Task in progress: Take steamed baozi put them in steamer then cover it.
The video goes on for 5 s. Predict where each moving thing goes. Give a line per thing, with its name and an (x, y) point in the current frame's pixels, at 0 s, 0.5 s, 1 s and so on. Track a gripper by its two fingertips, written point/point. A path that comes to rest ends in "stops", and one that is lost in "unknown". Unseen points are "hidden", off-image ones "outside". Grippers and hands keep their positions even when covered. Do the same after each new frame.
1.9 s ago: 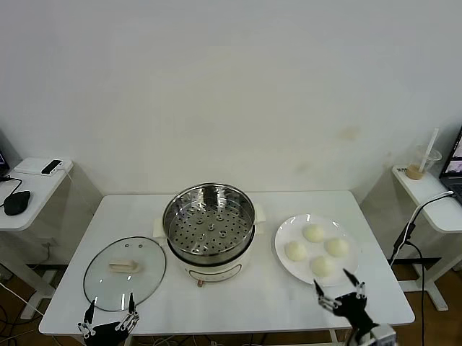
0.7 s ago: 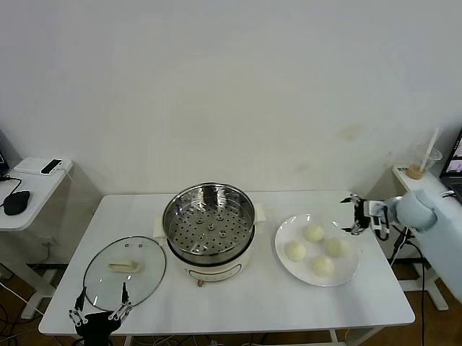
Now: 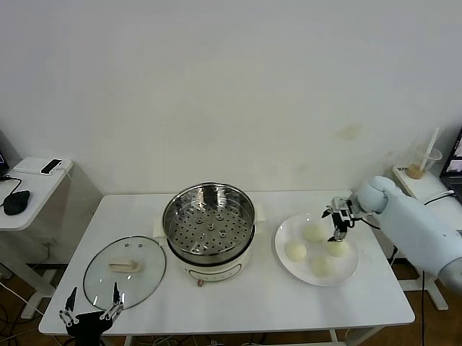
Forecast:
white baozi: (313, 233) (313, 233) (313, 233) (314, 231) (316, 214) (294, 179) (265, 180) (237, 191) (209, 203) stops
robot's left gripper: (76, 289)/(115, 284) (71, 289)/(111, 283) (69, 289)/(109, 283) (67, 289)/(107, 284) (71, 288)/(111, 283) (70, 287)/(109, 283) (60, 287)/(101, 282) (54, 285)/(95, 279) (51, 283)/(93, 277) (49, 281)/(92, 275) (55, 272)/(97, 268)
robot's right gripper: (323, 219)/(328, 242) (317, 223)/(322, 245) (312, 223)/(315, 241) (316, 227)/(318, 238) (316, 210)/(319, 221) (293, 171)/(296, 184) (231, 169)/(237, 182) (209, 191)/(219, 200) (203, 198)/(216, 205) (202, 194)/(224, 205) (224, 174)/(242, 194)

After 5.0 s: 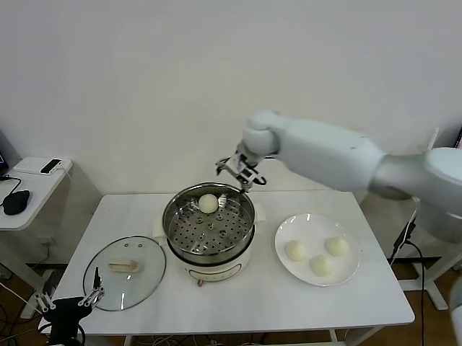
white baozi: (295, 251) (295, 251) (295, 251) (295, 251) (295, 251) (295, 250) (300, 239) (297, 212) (258, 192) (213, 201) (190, 213)
robot's right gripper: (224, 174)/(242, 194) (289, 186)/(301, 212) (311, 219)/(320, 245) (301, 236)/(309, 260) (294, 239)/(301, 262) (293, 242)/(298, 259) (298, 235)/(302, 251) (301, 205)/(306, 222) (260, 179)/(264, 198) (209, 194)/(212, 212) (192, 206)/(193, 224)

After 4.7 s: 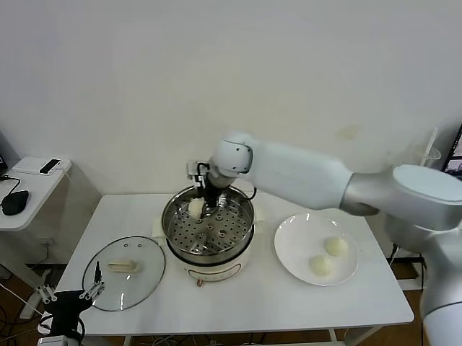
white baozi: (198, 209) (186, 216) stops
white baozi: (321, 266) (321, 266) (321, 266) (321, 266) (321, 266) (321, 266) (321, 266) (321, 266) (323, 265) (326, 260) (321, 227)
robot's right gripper: (200, 200)/(202, 218) (188, 208)/(188, 225) (190, 206)/(191, 231) (227, 188)/(233, 213) (298, 203)/(308, 230) (329, 236)/(339, 263) (329, 253)/(338, 279) (320, 253)/(327, 278) (321, 257)/(326, 276) (323, 255)/(327, 270) (320, 222)/(324, 237)

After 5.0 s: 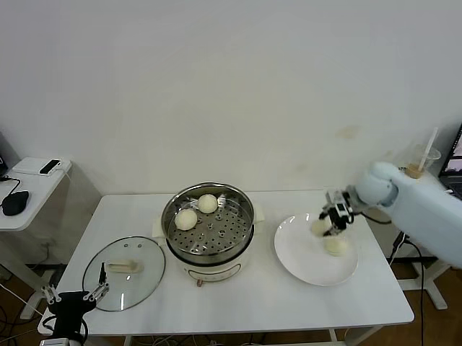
white baozi: (321, 227) (283, 187) (252, 206) (221, 226) (196, 241) stops
robot's left gripper: (62, 265)/(103, 264) (56, 267)/(98, 265) (49, 267)/(92, 264) (47, 267)/(90, 264) (47, 267)/(90, 263) (48, 266)/(91, 262) (52, 261)/(94, 259) (57, 259)/(99, 258) (57, 261)/(99, 259) (54, 262)/(96, 260) (52, 262)/(94, 260)
robot's right gripper: (320, 222)/(324, 237) (282, 180)/(286, 196) (226, 190)/(233, 205) (200, 222)/(212, 235) (189, 237)/(203, 248) (190, 219)/(212, 238) (240, 187)/(255, 211) (316, 200)/(324, 225) (345, 227)/(351, 253) (342, 231)/(347, 256) (336, 234)/(340, 256)

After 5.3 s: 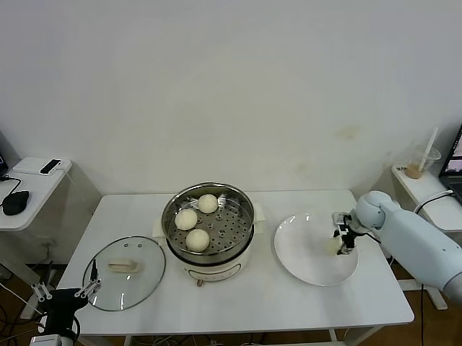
white baozi: (336, 246) (337, 229) (310, 215) (263, 204) (231, 204) (225, 215) (225, 217) (225, 220) stops
robot's left gripper: (52, 263)/(94, 260) (53, 261)/(95, 258) (59, 255)/(100, 254) (61, 255)/(101, 253) (58, 254)/(99, 252) (57, 254)/(97, 251) (55, 254)/(96, 251) (57, 253)/(97, 250) (64, 253)/(103, 251) (68, 244)/(104, 250) (108, 245)/(123, 262)
robot's right gripper: (336, 238)/(338, 254) (337, 230)/(340, 245) (323, 191)/(325, 208) (267, 175)/(269, 194) (230, 198)/(231, 216) (228, 209)/(228, 226) (228, 199)/(229, 224) (237, 175)/(232, 202) (265, 155)/(245, 179) (338, 190)/(309, 200) (381, 239)/(349, 242)

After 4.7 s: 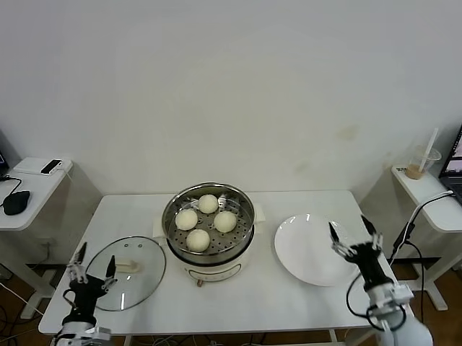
glass lid with cream handle: (125, 273) (125, 273) (125, 273) (125, 273) (125, 273) (120, 271) (115, 269) (98, 258) (91, 241) (122, 226) (150, 221)
robot's left gripper: (82, 243)/(111, 255) (113, 248)/(122, 266) (115, 251)/(120, 269) (119, 244)/(122, 262) (119, 245)/(121, 258) (122, 252)/(122, 254) (116, 249)/(117, 250) (96, 241)/(97, 242) (77, 217)/(78, 219) (113, 198)/(114, 199) (152, 193)/(153, 195)
robot's right gripper: (359, 213)/(329, 220) (389, 251)/(356, 252) (395, 264)/(361, 263) (396, 274)/(362, 272) (395, 275)/(361, 273) (392, 273)/(358, 272) (388, 271)/(355, 271) (382, 267)/(349, 268) (375, 267)/(343, 269) (369, 266)/(337, 270) (351, 265)/(320, 271)

